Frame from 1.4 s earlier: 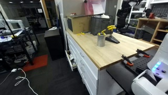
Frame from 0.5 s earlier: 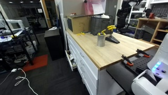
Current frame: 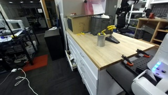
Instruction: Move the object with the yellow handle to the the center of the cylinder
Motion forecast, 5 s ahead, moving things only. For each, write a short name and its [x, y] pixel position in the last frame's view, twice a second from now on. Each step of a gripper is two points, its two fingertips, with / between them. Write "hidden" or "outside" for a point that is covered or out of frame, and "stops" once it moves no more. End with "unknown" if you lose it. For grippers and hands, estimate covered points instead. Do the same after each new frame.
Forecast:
gripper: [124, 17]/[118, 19] [121, 16]/[114, 17] [118, 16]/[111, 17] [116, 18]/[109, 19] [115, 20]/[108, 21] [116, 22]/[109, 23] [114, 24]/[109, 25] [114, 25]/[109, 25] [113, 26]/[109, 26] [113, 26]/[110, 26] [112, 27]/[111, 27]

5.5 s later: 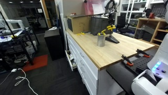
yellow T-handle hex key: [111, 30] [111, 30] [111, 30] [111, 30] [111, 30] [110, 30] [110, 29] [110, 28] [110, 24] [108, 20] [106, 19]
gripper: [112, 27]/[111, 27] [112, 24]/[111, 24] [113, 20]/[111, 20] [113, 23]/[108, 23] [114, 26]/[110, 26] [112, 27]/[110, 27] [111, 27]/[110, 27] [110, 25]/[109, 25] [111, 22]/[110, 21] [110, 16]/[109, 16] [108, 15]/[106, 15]

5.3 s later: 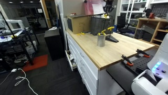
yellow T-handle hex key: [105, 20] [106, 18] [105, 21] [103, 23] [102, 26] [102, 29] [102, 30] [101, 32] [101, 34] stops
gripper: [107, 16]/[106, 16] [108, 14]/[106, 14] [106, 14]/[104, 14] [105, 18]/[104, 18] [103, 22]/[102, 22] [103, 25]/[101, 25] [102, 27]/[101, 27] [103, 28]/[101, 29] [104, 28]/[100, 29] [106, 25]/[99, 26] [109, 21]/[102, 23]

